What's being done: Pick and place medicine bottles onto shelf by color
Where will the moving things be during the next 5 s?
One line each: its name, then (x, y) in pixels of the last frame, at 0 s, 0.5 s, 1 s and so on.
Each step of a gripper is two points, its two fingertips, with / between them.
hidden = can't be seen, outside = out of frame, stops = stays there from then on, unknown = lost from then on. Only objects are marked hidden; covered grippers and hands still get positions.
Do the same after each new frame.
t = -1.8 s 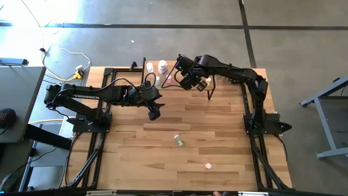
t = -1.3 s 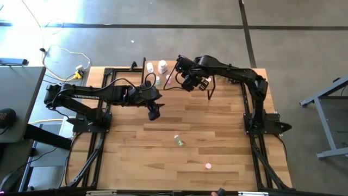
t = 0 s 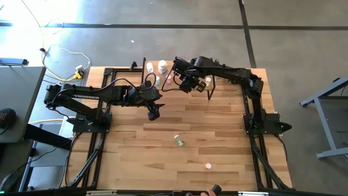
yellow bottle with white cap: hidden hidden hidden (188, 65) (199, 54) (206, 61) (194, 71) (186, 81) (184, 81) stops
robot's left gripper: (162, 97)/(165, 104) (162, 97)/(165, 104) (163, 93)/(166, 101) (165, 88)/(168, 95) (160, 75)/(163, 84) (148, 68)/(152, 77) (146, 66)/(150, 75) (146, 66)/(150, 75) (148, 67)/(151, 76) stops
robot's right gripper: (189, 84)/(185, 82) (187, 83)/(185, 82) (187, 78)/(186, 76) (187, 67)/(187, 65) (197, 53)/(199, 50) (207, 62)/(209, 60) (192, 70)/(194, 68) (185, 80)/(186, 79) (179, 80)/(181, 78) stops

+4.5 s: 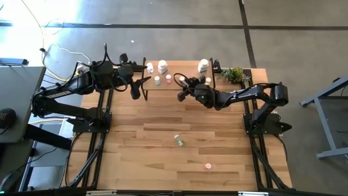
robot's left gripper: (148, 67)/(151, 76) (148, 68)/(151, 77) (148, 69)/(151, 78) (147, 72)/(150, 81) (146, 81)/(148, 90) (146, 82)/(148, 90) stops
robot's right gripper: (180, 81)/(182, 79) (180, 82)/(183, 80) (178, 82)/(183, 78) (176, 73)/(181, 70) (175, 90)/(180, 86) (186, 121)/(190, 117) (197, 143)/(201, 137) (208, 159)/(214, 153) (206, 166)/(212, 161) (205, 169)/(210, 164) (205, 168)/(210, 164)

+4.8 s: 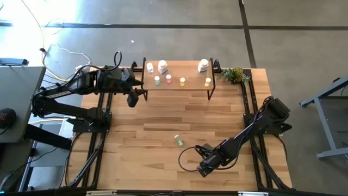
robot's left gripper: (144, 84)/(147, 91) (144, 84)/(147, 91) (144, 83)/(147, 90) (143, 80)/(146, 87) (143, 80)/(146, 87) (143, 80)/(146, 87) (144, 80)/(148, 87) (151, 80)/(155, 86) stops
robot's right gripper: (205, 169)/(210, 164) (206, 167)/(209, 165) (201, 161)/(203, 158) (186, 134)/(189, 132) (184, 94)/(187, 92) (194, 76)/(197, 74) (197, 77)/(200, 75) (197, 80)/(198, 77) (197, 82)/(199, 79) (197, 82)/(199, 79) (197, 80)/(199, 75)

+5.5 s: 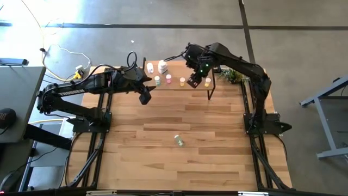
green bottle with white cap: (179, 140) (179, 140) (179, 140) (179, 140) (179, 140) (179, 140) hidden hidden hidden hidden (164, 82)
robot's left gripper: (152, 80)/(156, 87) (144, 70)/(148, 78) (141, 70)/(145, 78) (142, 77)/(145, 85) (140, 79)/(144, 87) (140, 79)/(144, 87) (140, 79)/(144, 86) (140, 79)/(144, 86) (137, 77)/(141, 84) stops
robot's right gripper: (194, 81)/(198, 77) (187, 97)/(191, 93) (178, 114)/(183, 108) (174, 131)/(179, 126) (173, 140)/(178, 134) (174, 140)/(179, 135) (175, 140)/(179, 135) (177, 138)/(179, 136) (174, 131)/(176, 129) (170, 110)/(172, 108) (164, 86)/(166, 85)

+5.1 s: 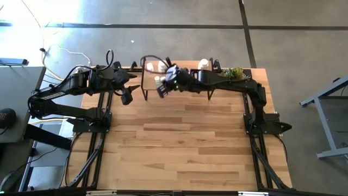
green bottle with white cap: (164, 82) (159, 77) (154, 73) (151, 70) (151, 71) (150, 75) (150, 79) (153, 81) (157, 82) (161, 83) (162, 83)
robot's left gripper: (137, 77)/(140, 85) (140, 81)/(142, 89) (146, 70)/(149, 78) (153, 68)/(156, 75) (154, 70)/(155, 74) (154, 72)/(155, 75) (153, 77)/(154, 81) (159, 84)/(160, 87) (164, 83)/(164, 87) stops
robot's right gripper: (163, 82)/(165, 80) (156, 67)/(158, 65) (149, 70)/(151, 67) (150, 70)/(151, 67) (150, 70)/(151, 67) (151, 72)/(152, 68) (156, 80)/(159, 73) (160, 84)/(162, 77) (163, 87)/(165, 79) (164, 85)/(165, 79) (164, 84)/(165, 79)

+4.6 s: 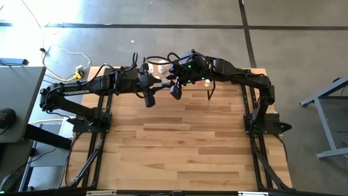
green bottle with white cap: (162, 83) (162, 83) (162, 83) (162, 83) (163, 83) (170, 73) (177, 65) (180, 62) (178, 65) hidden hidden
robot's left gripper: (165, 83)/(166, 87) (165, 82)/(166, 86) (165, 83)/(166, 87) (165, 83)/(166, 87) (165, 82)/(166, 88) (161, 73)/(164, 83) (159, 69)/(163, 78) (156, 65)/(161, 73) stops
robot's right gripper: (164, 85)/(165, 79) (164, 84)/(165, 79) (163, 85)/(165, 78) (164, 84)/(165, 81) (163, 84)/(164, 81) (170, 75)/(171, 71) (183, 52)/(185, 49) (178, 63)/(180, 61) (178, 69)/(179, 67) (180, 70)/(182, 68) (180, 71)/(183, 67)

